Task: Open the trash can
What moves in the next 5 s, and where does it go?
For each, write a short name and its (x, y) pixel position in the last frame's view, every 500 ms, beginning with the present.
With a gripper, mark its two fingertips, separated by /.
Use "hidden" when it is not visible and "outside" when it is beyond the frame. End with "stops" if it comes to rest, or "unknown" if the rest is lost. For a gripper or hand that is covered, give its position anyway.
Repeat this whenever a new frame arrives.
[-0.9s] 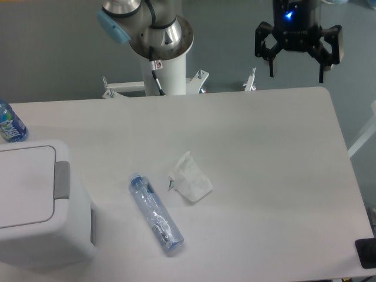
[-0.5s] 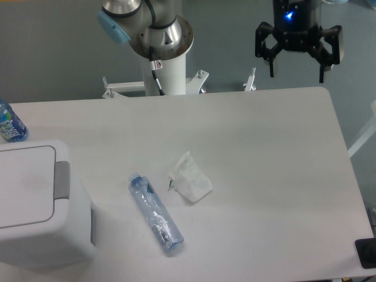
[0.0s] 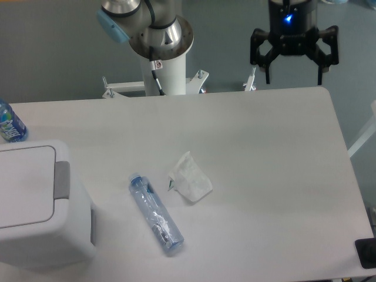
gripper: (325, 79)/(278, 79) (282, 116)/(235, 123) (190, 163)/(144, 170) (136, 175)/(88, 177) (123, 178)/(75, 179) (123, 180)/(76, 181) (120, 185)/(73, 185) (121, 186)/(74, 187) (121, 186)/(74, 187) (120, 188)/(71, 188) (213, 159)/(162, 172)

